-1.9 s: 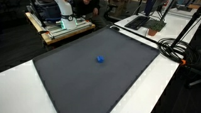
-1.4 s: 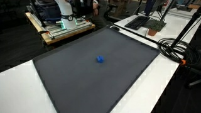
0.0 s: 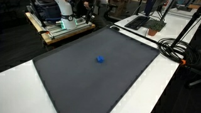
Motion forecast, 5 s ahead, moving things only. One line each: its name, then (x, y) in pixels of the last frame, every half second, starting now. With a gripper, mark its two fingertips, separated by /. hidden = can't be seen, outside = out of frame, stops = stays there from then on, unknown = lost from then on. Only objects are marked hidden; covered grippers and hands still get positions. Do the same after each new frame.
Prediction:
gripper: (91, 22)/(87, 24) (93, 28)/(85, 28) (95, 31)/(86, 30) (98, 35)/(87, 34) (102, 38)/(92, 38) (102, 39)/(92, 39) (103, 41)/(92, 42) (103, 46)/(91, 48) (102, 49)/(91, 51) (106, 48)/(95, 50) (106, 51)/(95, 53)

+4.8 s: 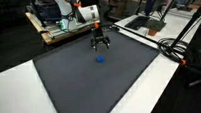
blue block: (100, 59) (100, 59) (100, 59) (100, 59) (101, 59) (101, 59) (102, 56) stops
gripper: (108, 49)/(97, 51) (105, 53)/(94, 54) (106, 54)/(95, 56) (104, 57)/(96, 58) (103, 58)/(98, 59) (103, 57)/(98, 58) (105, 55)/(99, 56) stops

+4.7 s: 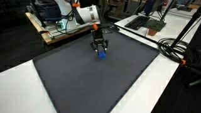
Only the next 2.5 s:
blue block: (102, 55) (102, 56) (100, 58) stops
gripper: (105, 54)/(99, 55) (105, 54)/(99, 55) (103, 57)/(97, 57) (104, 56)/(94, 57) (110, 39)/(99, 41) (116, 15)/(106, 21)

